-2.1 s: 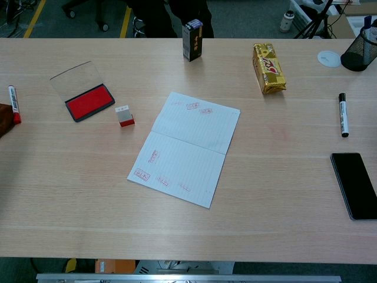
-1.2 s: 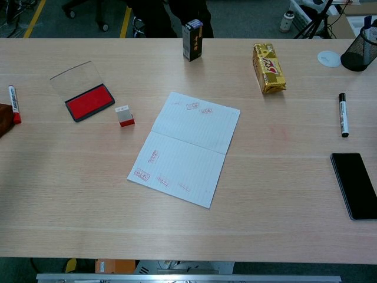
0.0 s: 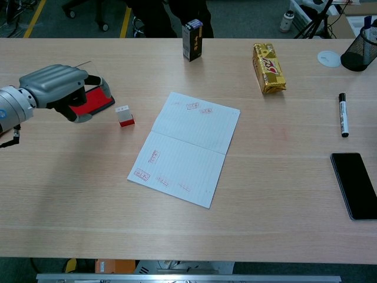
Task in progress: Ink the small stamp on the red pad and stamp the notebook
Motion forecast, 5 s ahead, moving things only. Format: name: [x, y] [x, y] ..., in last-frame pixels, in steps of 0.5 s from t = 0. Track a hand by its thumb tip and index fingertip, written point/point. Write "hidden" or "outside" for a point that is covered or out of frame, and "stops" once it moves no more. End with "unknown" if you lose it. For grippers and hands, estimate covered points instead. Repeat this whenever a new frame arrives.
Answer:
small white and red stamp: [125, 116] [125, 116] [125, 117] [125, 119] [125, 122] [125, 123] [125, 123] [125, 122] [125, 122] [126, 122] [116, 109]
grey five-fingered robot hand: [91, 116]/[109, 97] [102, 119]/[119, 100] [109, 124]/[126, 107] [111, 128]/[128, 111] [115, 129]/[130, 116] [120, 128]/[132, 118] [121, 126]/[131, 118] [121, 124]/[131, 118] [121, 123]/[130, 118] [122, 122]/[130, 118] [111, 109]/[119, 106]

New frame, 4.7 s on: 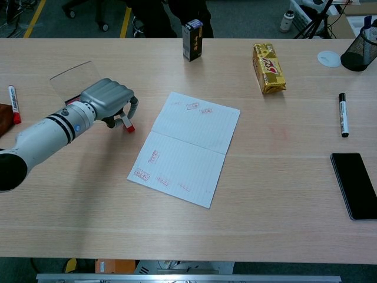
small white and red stamp: [127, 121] [109, 100] [98, 92] [95, 91] [96, 91] [101, 89] [129, 102] [154, 125] [161, 134] [160, 137] [159, 139]
grey five-fingered robot hand: [122, 121]/[130, 118] [104, 100]/[113, 97] [93, 92]/[102, 89] [91, 92]/[99, 88] [92, 92]/[100, 88] [97, 90]/[105, 86] [124, 100]/[132, 98] [148, 122]/[157, 120] [156, 132]/[165, 130] [155, 135]/[164, 133] [154, 138]/[163, 135]

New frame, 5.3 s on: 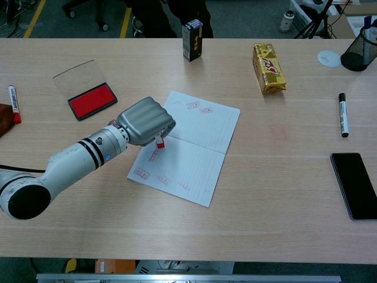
small white and red stamp: [159, 139] [158, 133] [167, 143] [169, 155] [169, 160] [170, 163] [170, 159] [167, 146] stops
grey five-fingered robot hand: [154, 138]/[163, 135] [153, 131]/[162, 128] [161, 140]/[171, 139] [164, 152]/[174, 151] [164, 157]/[174, 157] [165, 160]/[175, 160] [165, 156]/[175, 156] [162, 143]/[172, 142] stops

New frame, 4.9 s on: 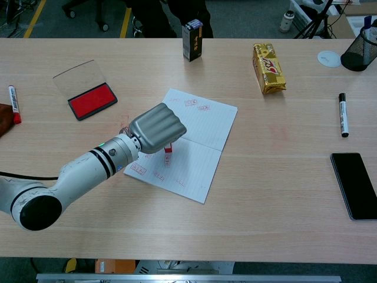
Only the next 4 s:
small white and red stamp: [168, 144] [165, 144] [136, 111] [120, 127] [116, 131] stops
grey five-fingered robot hand: [163, 142]/[173, 141] [160, 141]/[170, 140] [129, 108]/[138, 106] [115, 126]/[123, 122] [111, 131]/[119, 127] [110, 131]/[122, 125] [105, 125]/[120, 114] [68, 102]/[82, 83] outside

